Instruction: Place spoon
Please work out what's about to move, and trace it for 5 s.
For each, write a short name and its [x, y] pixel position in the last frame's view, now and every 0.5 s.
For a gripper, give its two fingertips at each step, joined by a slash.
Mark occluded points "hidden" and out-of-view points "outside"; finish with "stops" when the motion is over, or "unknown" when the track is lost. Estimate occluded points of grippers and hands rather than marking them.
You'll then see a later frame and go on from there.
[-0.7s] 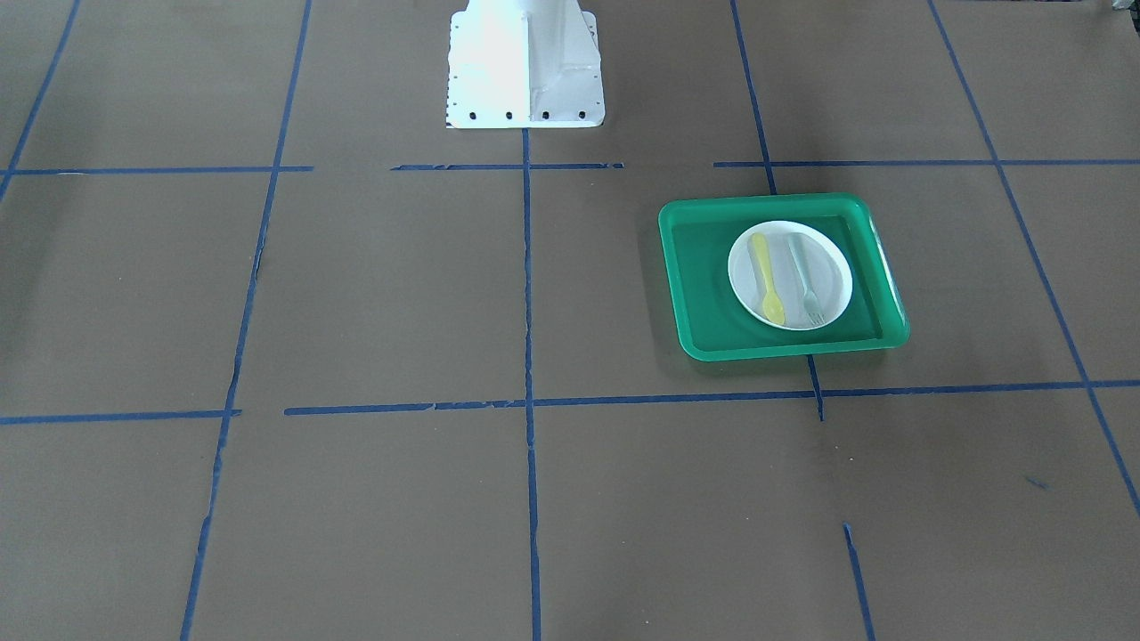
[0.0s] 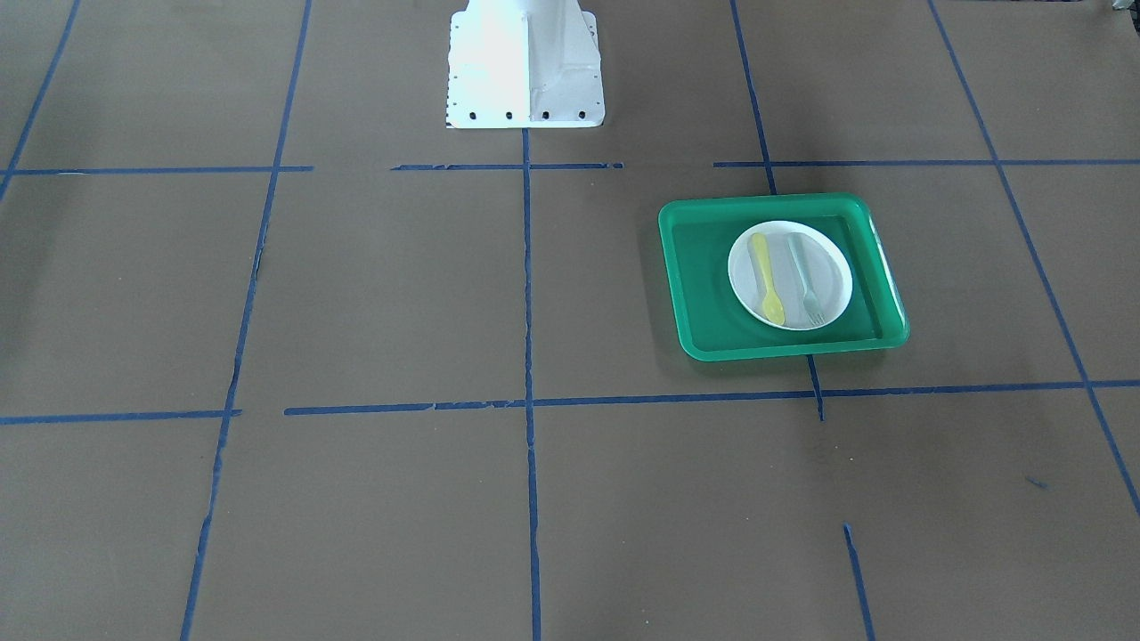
robot's left gripper: outside outside outside/[1111, 225] [972, 269]/[903, 263] [807, 278]/[747, 275] [780, 295]/[748, 293] [781, 287]/[752, 287] [778, 285]/[750, 284] [770, 285]/[754, 284] stops

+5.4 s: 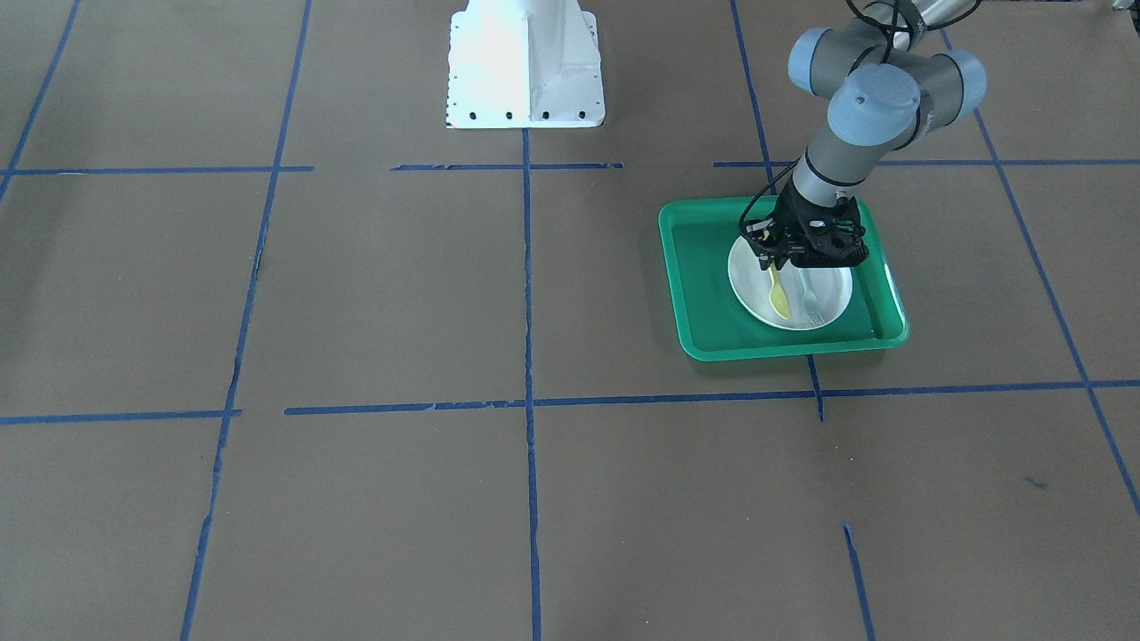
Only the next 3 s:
yellow plastic spoon: [775, 274] [748, 278] [721, 281] [705, 283] stops
robot's left gripper: [771, 274]/[761, 274] [733, 270]/[722, 271] [716, 270]/[698, 273] [779, 267]/[718, 272] [1033, 275]/[957, 270] outside outside

